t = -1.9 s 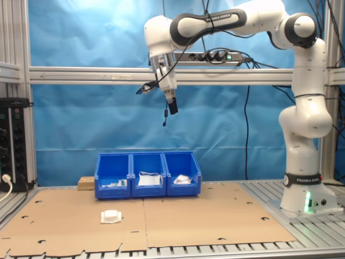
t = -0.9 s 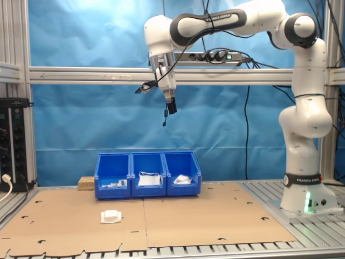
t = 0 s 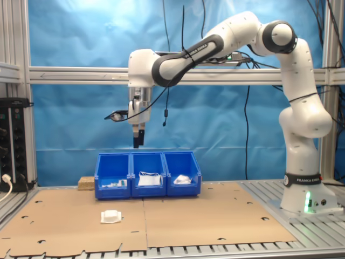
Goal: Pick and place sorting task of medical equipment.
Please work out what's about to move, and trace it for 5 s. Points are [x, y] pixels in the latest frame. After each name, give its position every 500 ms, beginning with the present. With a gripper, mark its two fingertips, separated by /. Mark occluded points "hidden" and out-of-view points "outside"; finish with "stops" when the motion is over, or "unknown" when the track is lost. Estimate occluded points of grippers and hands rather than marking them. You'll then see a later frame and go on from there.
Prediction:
gripper: [141, 144]/[137, 147] [132, 163]/[126, 167] [127, 172]/[119, 175] [120, 189]/[112, 193] [120, 200]/[112, 205] [113, 197]/[104, 201] [113, 199]/[105, 204] [117, 206]/[108, 211] [119, 211]/[110, 216] [117, 212]/[108, 217] [116, 213]/[108, 218]

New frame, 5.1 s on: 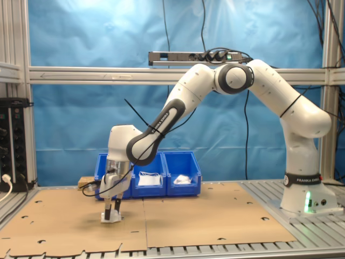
white packaged gauze roll: [111, 216] [111, 216] [111, 216] [110, 216] [108, 215] [110, 208] [119, 187] [146, 156] [169, 149] [178, 148] [182, 148]
gripper: [116, 213]/[108, 219] [116, 214]/[108, 220] [116, 214]/[108, 220] [116, 214]/[108, 220] [112, 215]/[110, 216] [112, 213]/[110, 214] [121, 188]/[120, 188] [148, 156]/[147, 157] [173, 150]/[172, 150] [184, 149]/[182, 149] [185, 149]/[183, 149]

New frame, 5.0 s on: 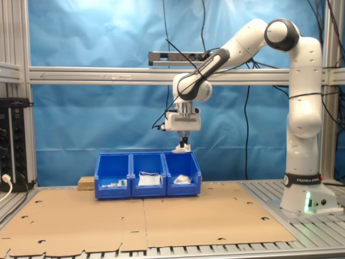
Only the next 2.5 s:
white packaged gauze roll: [182, 148] [181, 148] [181, 148] [181, 174] [181, 180] [181, 180]
gripper: [185, 149]/[183, 149] [184, 149]/[182, 149] [184, 149]/[182, 149] [186, 148]/[179, 149] [187, 147]/[175, 148] [167, 132]/[156, 131]

